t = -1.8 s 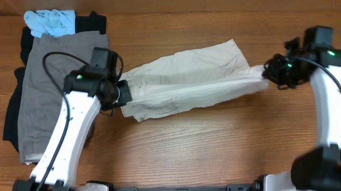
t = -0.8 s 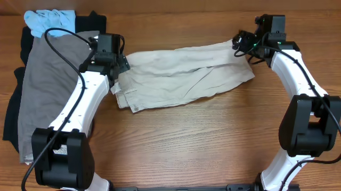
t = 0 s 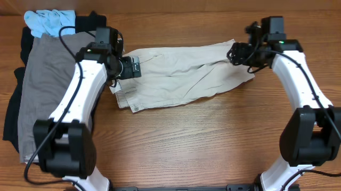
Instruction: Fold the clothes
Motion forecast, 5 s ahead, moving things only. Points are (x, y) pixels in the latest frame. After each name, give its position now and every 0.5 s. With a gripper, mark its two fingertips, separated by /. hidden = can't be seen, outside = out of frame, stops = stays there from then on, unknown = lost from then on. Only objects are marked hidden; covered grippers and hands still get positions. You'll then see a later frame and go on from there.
beige shorts: (181, 76) (181, 76) (181, 75) (181, 75) (181, 75) (180, 75) (180, 75) (179, 75) (187, 77) (204, 83) (208, 84)
robot's left gripper: (114, 76)/(139, 71) (130, 82)/(130, 82) (131, 82)/(131, 82) (131, 82)/(131, 82) (128, 89)/(131, 89) (121, 63)/(137, 62) (117, 59)/(134, 58) (119, 59)/(138, 59) (122, 59)/(142, 60) (123, 60)/(143, 61) (123, 68)/(145, 68)
robot's right gripper: (227, 55)/(239, 58) (219, 63)/(219, 63) (222, 57)/(222, 57) (226, 50)/(226, 51) (247, 50)/(265, 62) (236, 67)/(252, 75) (229, 71)/(248, 78) (235, 74)/(245, 78) (255, 84)/(255, 84) (268, 98)/(268, 98) (272, 74)/(283, 81)

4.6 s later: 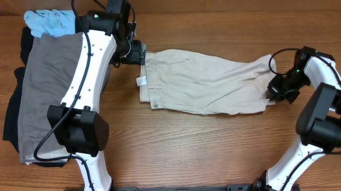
beige shorts: (207, 84) (208, 84) (208, 84) (208, 84) (208, 84) (210, 85) (208, 87) (183, 91) (170, 86) (156, 80) (170, 83)
robot's left gripper: (123, 63)/(144, 63) (123, 68)/(145, 69) (116, 69)/(142, 67) (122, 76)/(146, 75) (134, 83)/(155, 84) (146, 79)/(164, 79) (158, 84)/(159, 83) (120, 91)/(121, 91) (111, 71)/(112, 71) (117, 62)/(118, 62) (156, 64)/(157, 64)
robot's right gripper: (267, 99)/(269, 100) (270, 74)/(278, 78) (257, 84)/(257, 84) (255, 86)/(255, 86) (255, 86)/(255, 86) (255, 87)/(255, 87) (254, 89)/(254, 89) (239, 88)/(239, 88) (221, 82)/(222, 83) (220, 90)/(220, 90) (219, 90)/(219, 90)

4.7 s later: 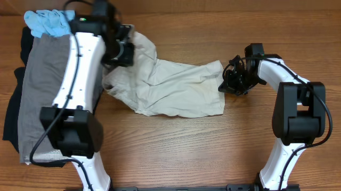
beige shorts: (161, 82) (176, 84) (186, 85) (187, 86) (188, 86) (188, 86) (187, 86) (191, 81) (200, 67) (228, 48) (257, 46)
robot's left gripper: (134, 63)/(135, 63) (172, 64)/(173, 64) (200, 75)/(202, 75) (202, 74)/(224, 75) (183, 34)/(208, 38) (148, 32)/(177, 39) (144, 36)/(173, 44) (141, 37)/(170, 46) (141, 37)/(170, 45) (141, 36)/(170, 45) (145, 41)/(173, 47)
robot's right gripper: (219, 90)/(219, 90) (219, 90)/(219, 90) (219, 90)/(219, 90) (219, 90)/(219, 90) (216, 86)/(229, 94) (216, 90)/(233, 97) (215, 83)/(230, 87) (200, 89)/(210, 90) (206, 87)/(206, 87) (249, 55)/(250, 56) (297, 66)/(298, 66)

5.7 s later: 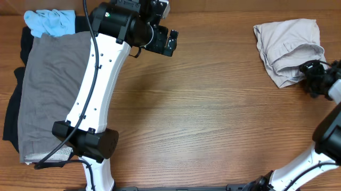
beige shorts: (289, 50) (289, 50) (288, 50) (289, 53) (292, 60) (292, 60) (292, 60) (293, 54) (292, 45) (277, 38) (269, 37)
robot's right gripper: (302, 67)/(310, 85) (313, 46)/(324, 61) (301, 39)/(312, 52) (300, 56)/(300, 56) (301, 62)/(309, 76) (320, 39)/(337, 54) (290, 58)/(311, 69) (290, 53)/(311, 63) (291, 39)/(305, 55) (277, 30)/(289, 47) (256, 35)/(271, 49)

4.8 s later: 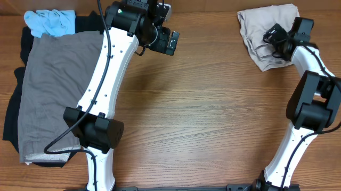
robot's left gripper: (149, 41)/(175, 47) (149, 41)/(175, 47) (149, 41)/(175, 47) (149, 41)/(175, 47) (143, 39)/(170, 46) (139, 38)/(166, 45) stops
robot's right gripper: (266, 33)/(280, 49) (247, 36)/(263, 48) (264, 36)/(280, 48) (266, 35)/(282, 48) (279, 23)/(295, 38) outside outside/(285, 3) (269, 12)/(302, 15) (271, 41)/(305, 42) (250, 81)/(278, 79) (242, 100)/(268, 98)

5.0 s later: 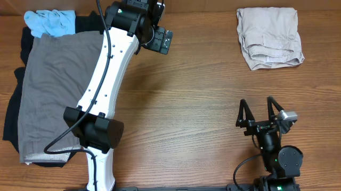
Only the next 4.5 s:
robot's left gripper: (139, 38)/(166, 45) (139, 38)/(166, 45) (139, 38)/(166, 45) (139, 38)/(166, 45) (100, 4)/(137, 9) (82, 58)/(115, 58) (93, 101)/(122, 103) (92, 109)/(120, 110) (93, 112)/(121, 113) (93, 112)/(121, 113)
robot's right gripper: (242, 100)/(268, 98) (236, 110)/(260, 108) stops

